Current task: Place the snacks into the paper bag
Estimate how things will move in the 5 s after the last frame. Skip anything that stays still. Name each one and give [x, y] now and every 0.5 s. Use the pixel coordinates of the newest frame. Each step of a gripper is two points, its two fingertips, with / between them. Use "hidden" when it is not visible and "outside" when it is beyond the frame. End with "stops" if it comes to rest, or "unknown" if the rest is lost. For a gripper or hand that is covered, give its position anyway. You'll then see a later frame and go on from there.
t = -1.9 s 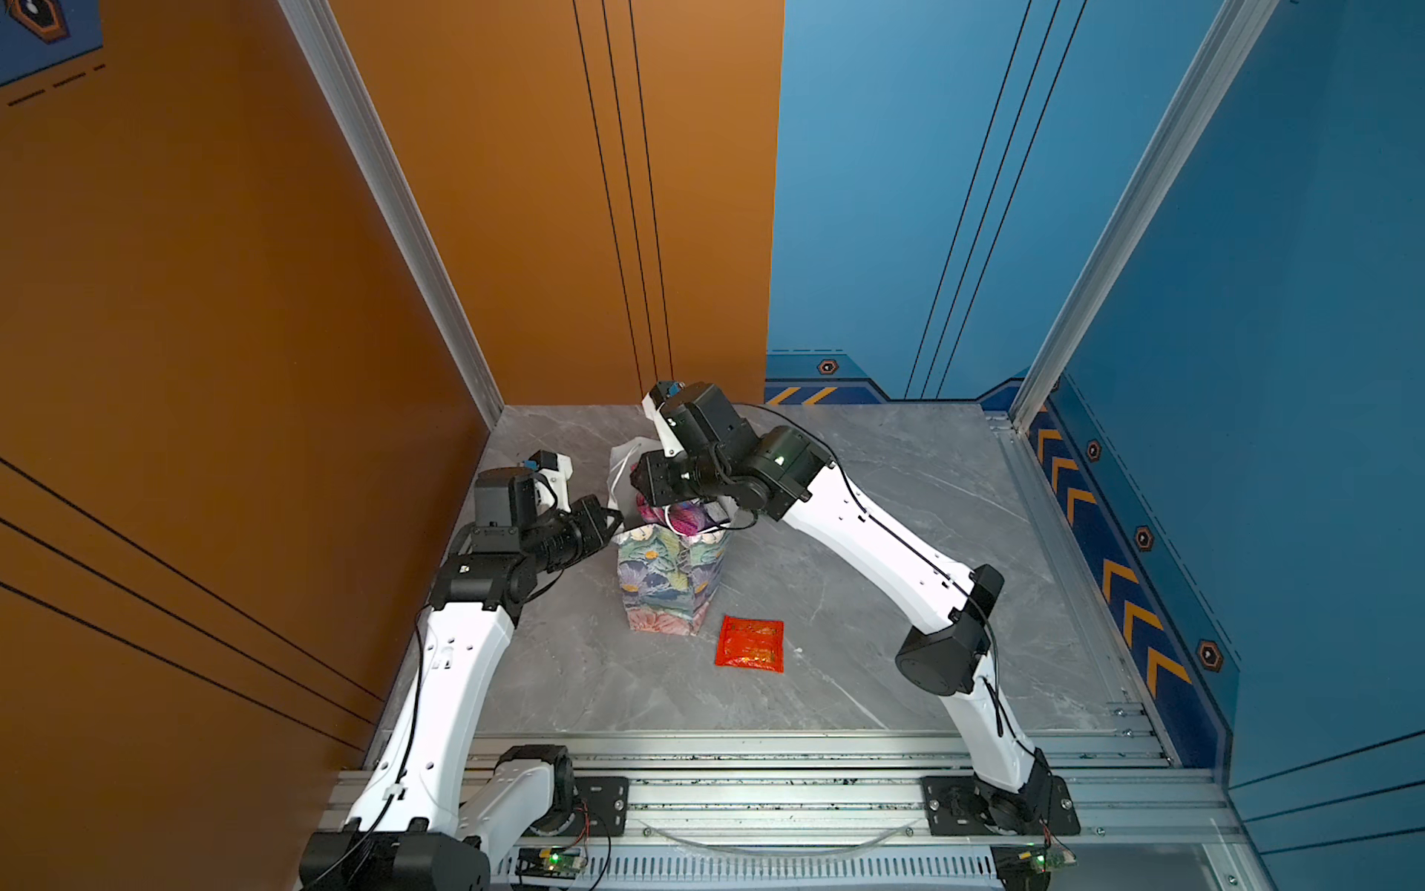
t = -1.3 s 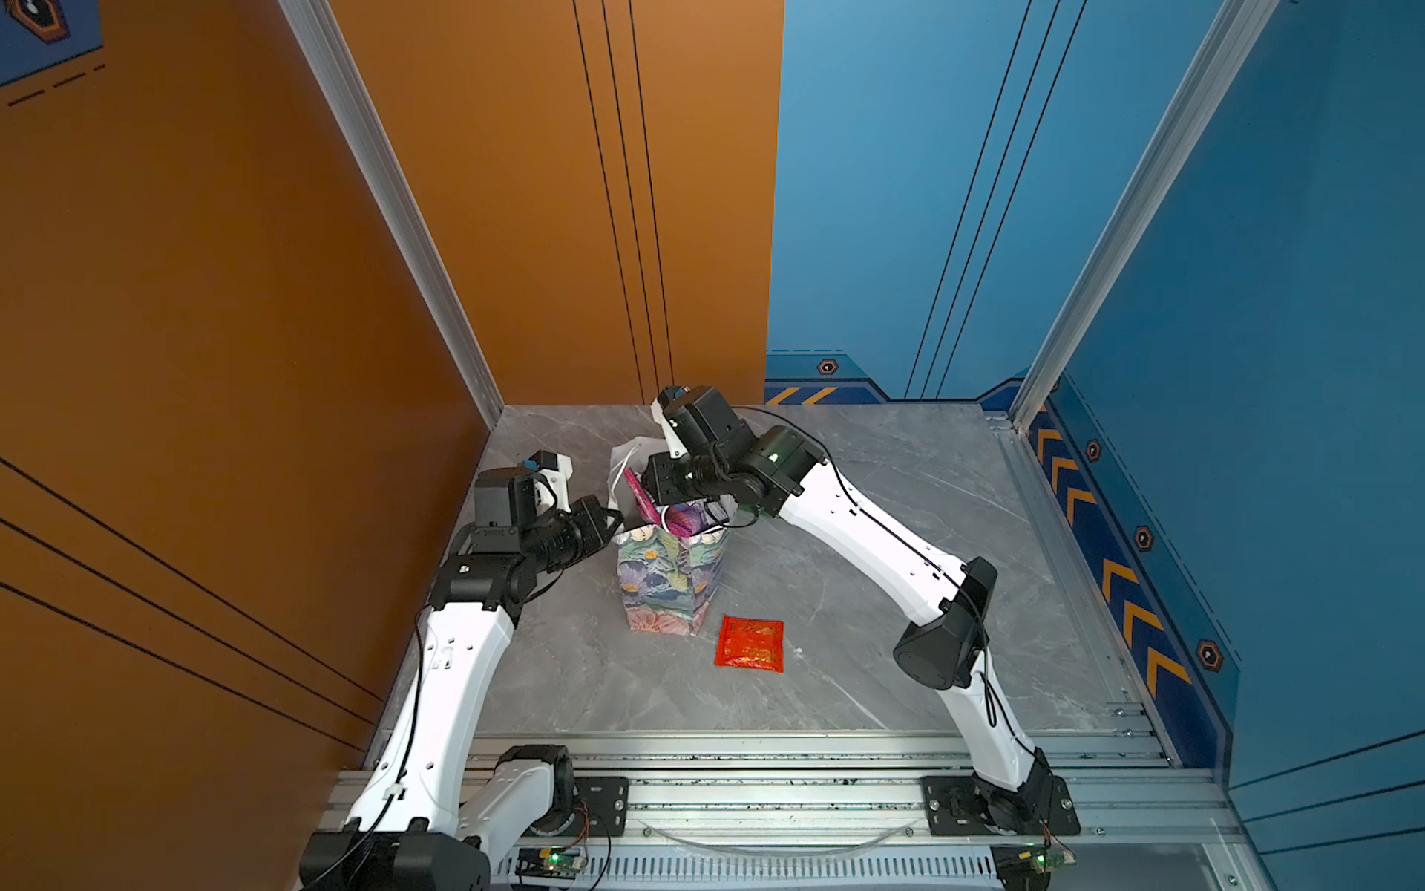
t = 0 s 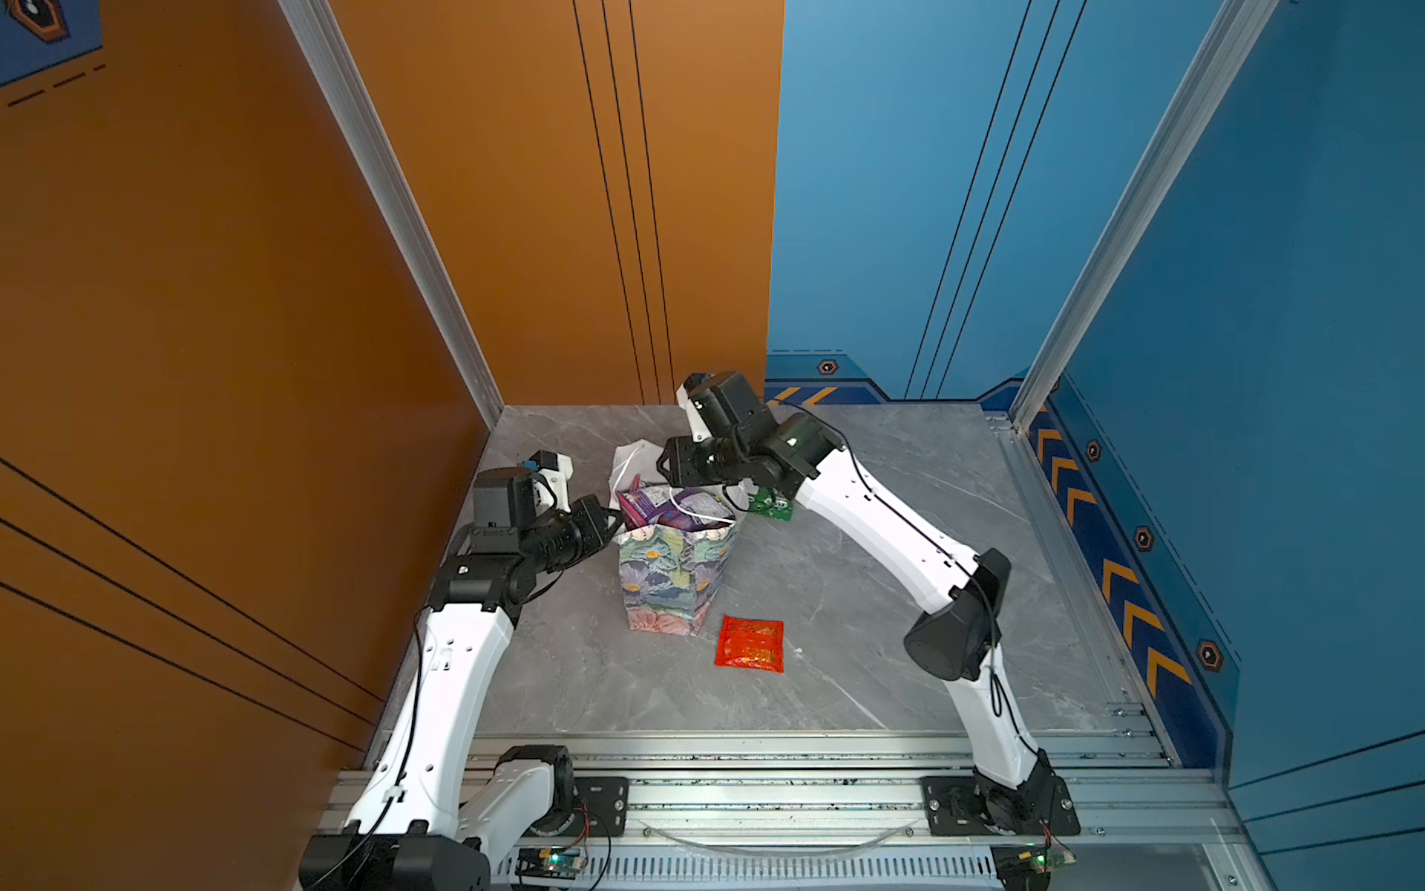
green snack packet: [768, 479] [768, 479] [768, 479] [768, 479] [768, 479] [772, 487] [784, 520] [787, 532] [791, 527] [798, 484] [774, 407]
right gripper: [657, 461]/[659, 470] [737, 444]/[739, 453] [795, 468]/[798, 478] [788, 476]/[792, 488] [778, 480]/[780, 492] [789, 489]/[789, 498] [807, 530]/[807, 539] [808, 532]/[808, 541] [810, 519]/[810, 527] [809, 472]/[810, 480] [774, 394]/[777, 403]

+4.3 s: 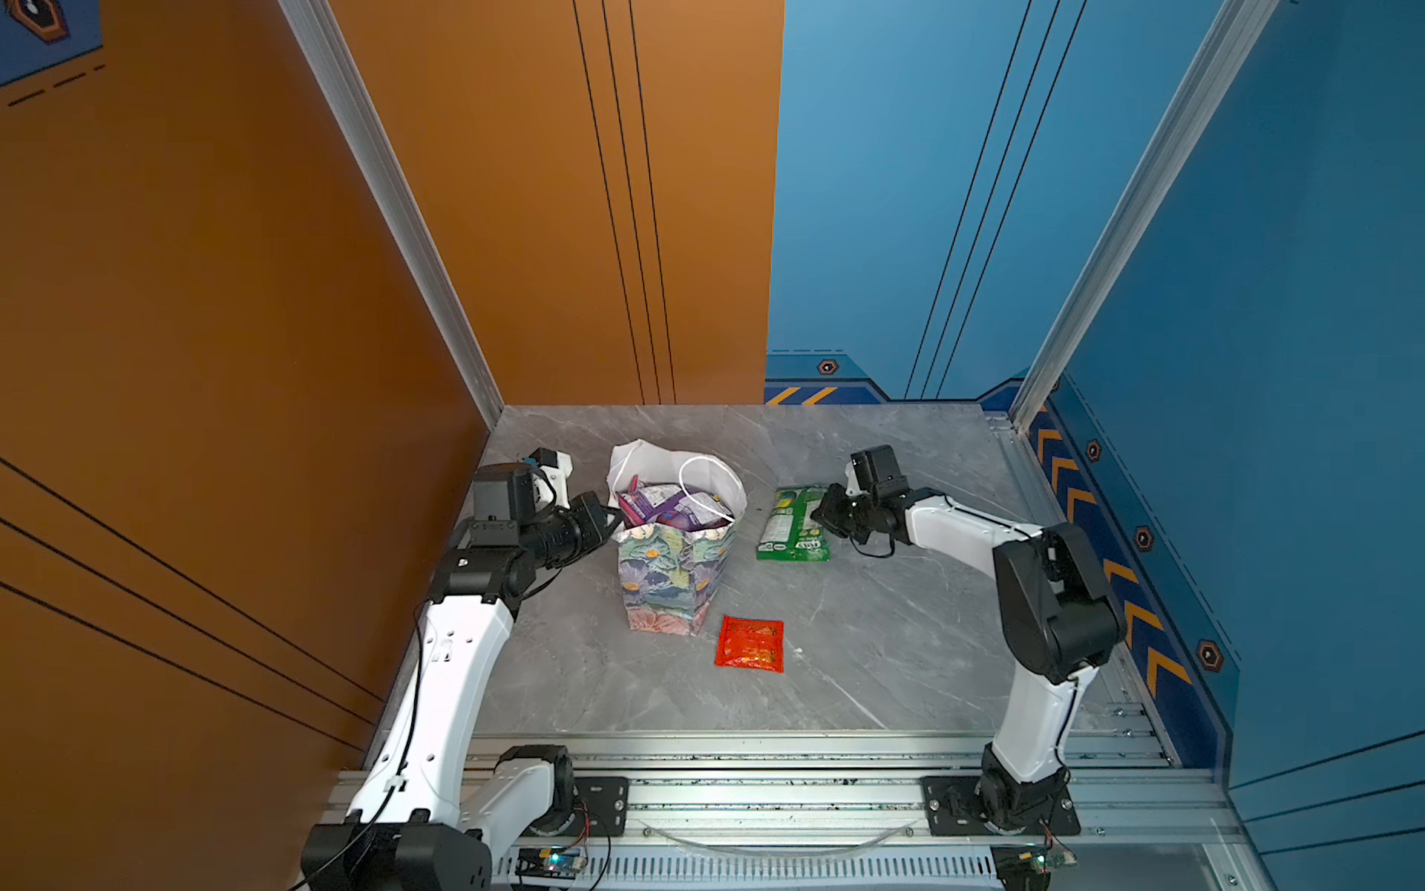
green snack packet: [795, 523] [802, 425] [733, 379] [690, 423] [700, 446] [692, 470] [681, 488] [679, 490] [677, 493] stops
right gripper: [813, 512]/[813, 519] [804, 412]/[806, 421] [730, 368]/[733, 376] [680, 410]/[682, 419] [686, 438]/[688, 447] [677, 463]/[679, 472] [668, 479]/[670, 488] [666, 476]/[668, 486] [673, 458]/[675, 471] [680, 441]/[682, 452] [663, 487]/[668, 496]

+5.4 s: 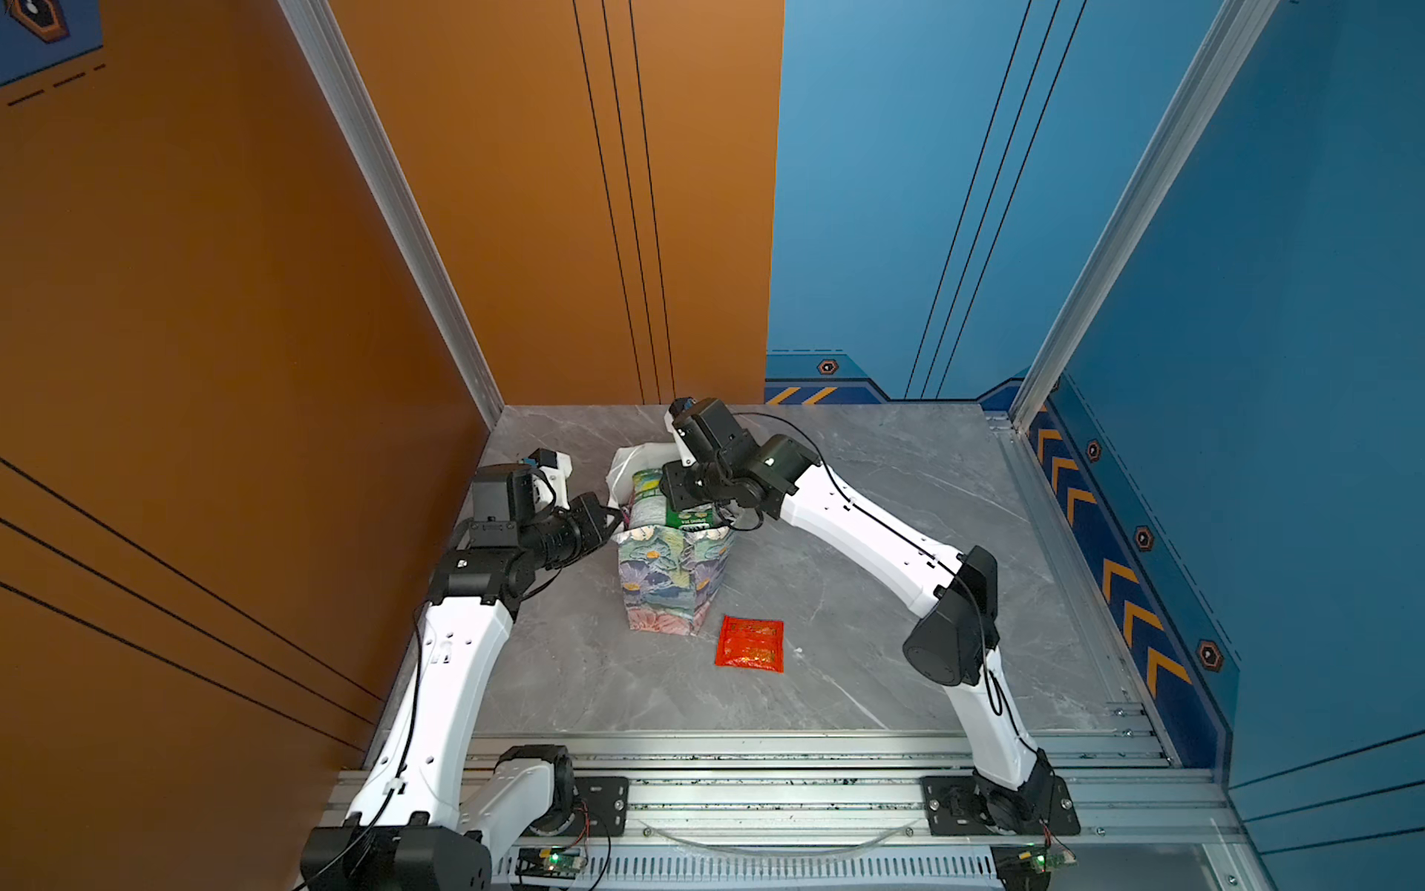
right gripper: [661, 483]/[666, 492] [717, 432]/[721, 443] [710, 495]/[717, 503] [695, 506]/[701, 512] [695, 495]/[702, 503] [715, 462]/[721, 473] [713, 465]/[719, 476] [703, 472]/[710, 481] [714, 468]/[719, 477] [755, 459]/[759, 468] [806, 581]/[810, 593]

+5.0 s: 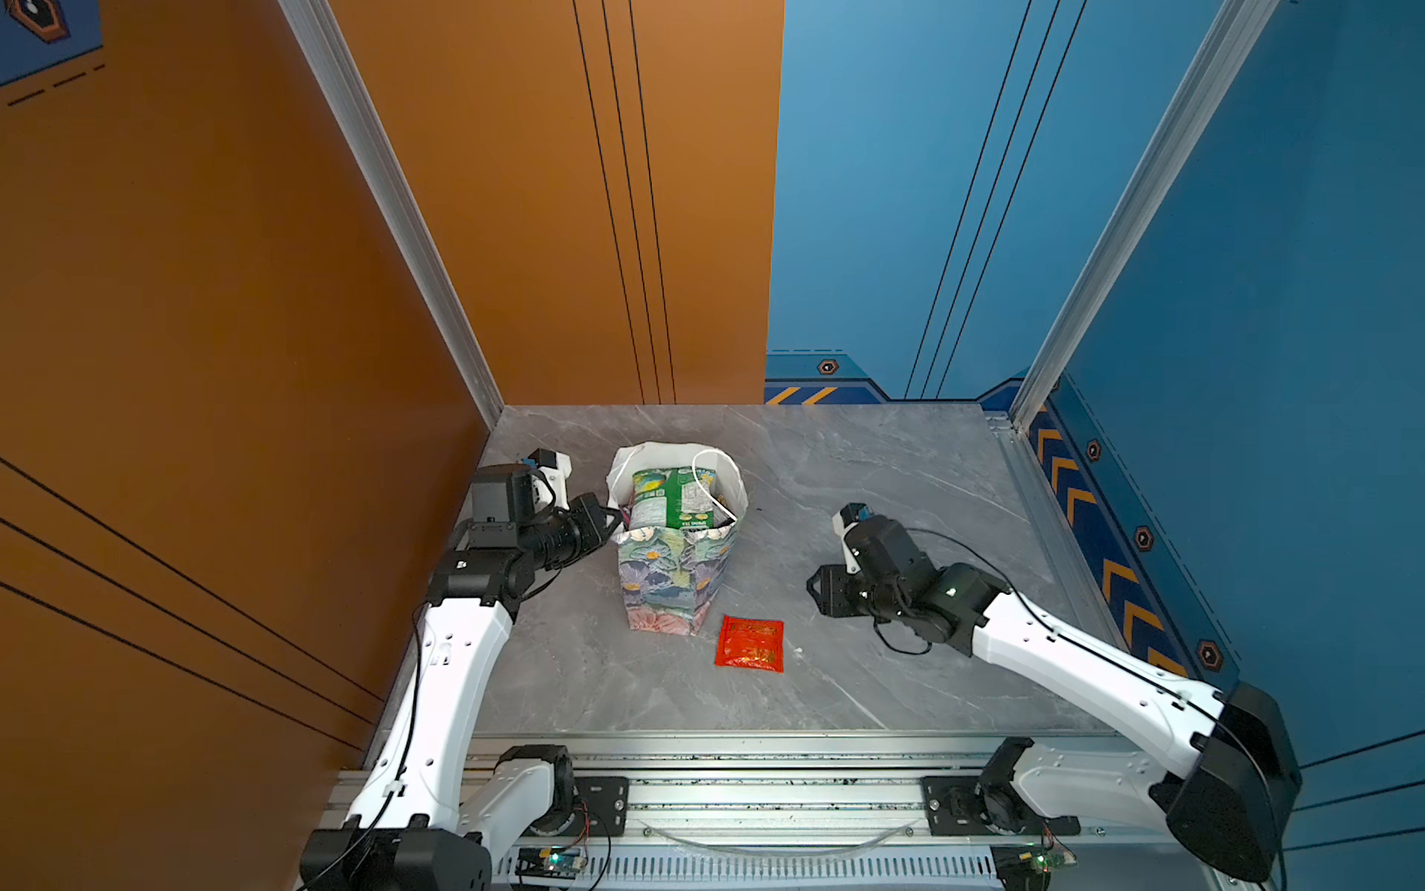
red snack packet: [750, 644] [750, 644] [750, 644] [751, 636] [753, 624] [753, 624] hidden [737, 617] [755, 606] [773, 595] [788, 547]
right gripper: [806, 581]/[810, 593] [741, 626]/[750, 648] [725, 637]/[734, 655] [747, 621]/[754, 637] [762, 605]/[769, 622] [737, 626]/[741, 646] [692, 604]/[708, 630] [681, 621]/[695, 633] [715, 605]/[725, 615] [748, 589]/[755, 598] [778, 544]/[781, 553]

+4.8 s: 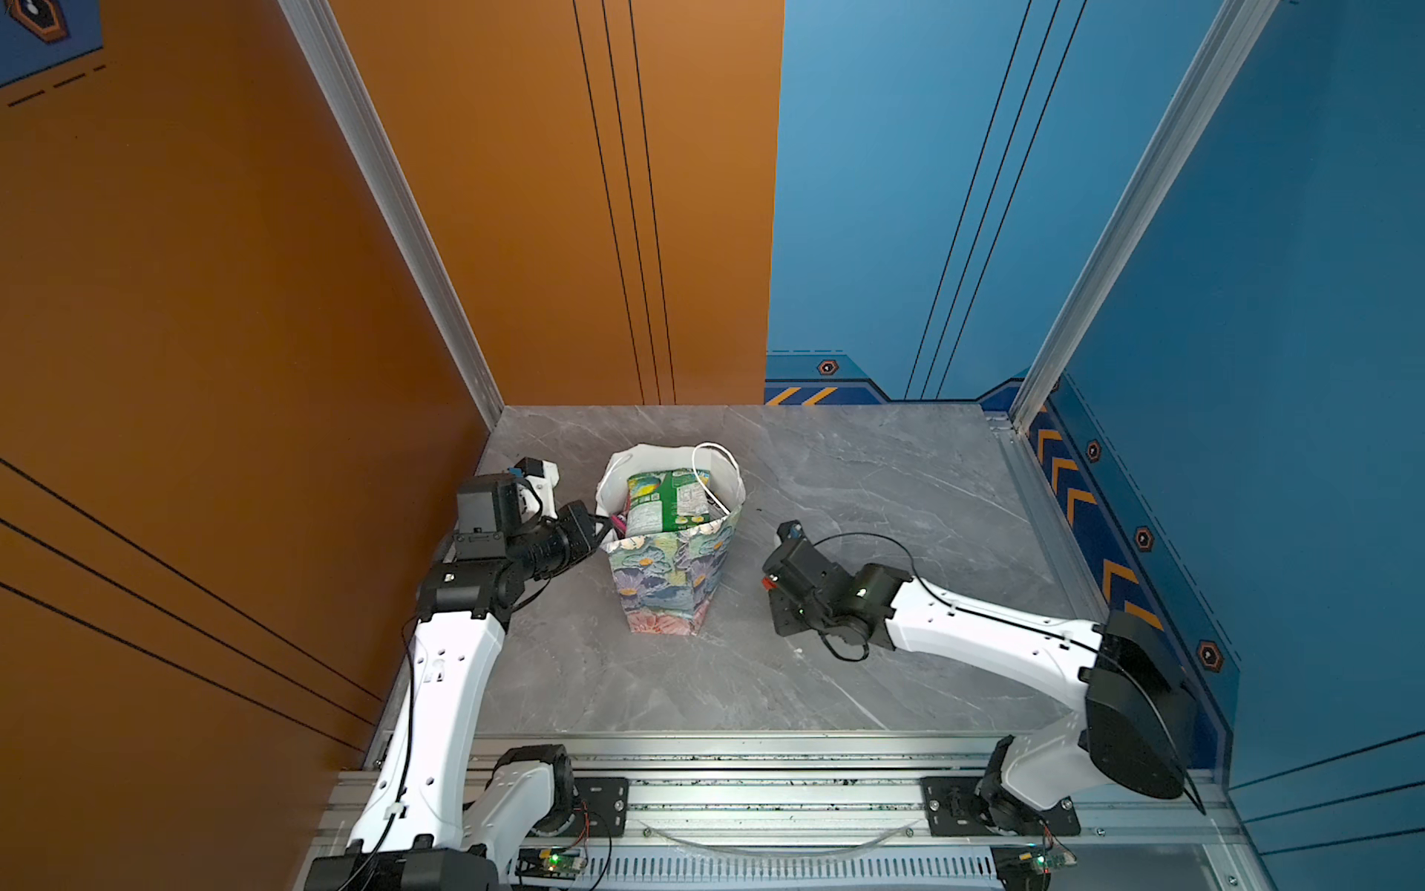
red snack packet: [784, 588] [795, 485] [751, 411] [677, 413] [658, 449] [665, 481] [667, 500] stops
left gripper: [610, 519]/[612, 526] [613, 519]/[615, 526] [615, 519]/[617, 526] [616, 519]/[618, 526] [617, 517]/[619, 524] [617, 517]/[619, 523] [610, 509]/[624, 518] [595, 488]/[637, 503] [571, 508]/[610, 507] [550, 532]/[582, 559] [567, 547]/[586, 562]
right gripper: [768, 579]/[773, 588] [791, 491]/[794, 499] [756, 420]/[758, 429] [685, 420]/[689, 428] [667, 455]/[671, 462] [670, 481]/[675, 489] [690, 483]/[703, 489] [739, 454]/[773, 454] [829, 470]/[860, 477] [914, 535]/[936, 544] [931, 541]/[949, 541]

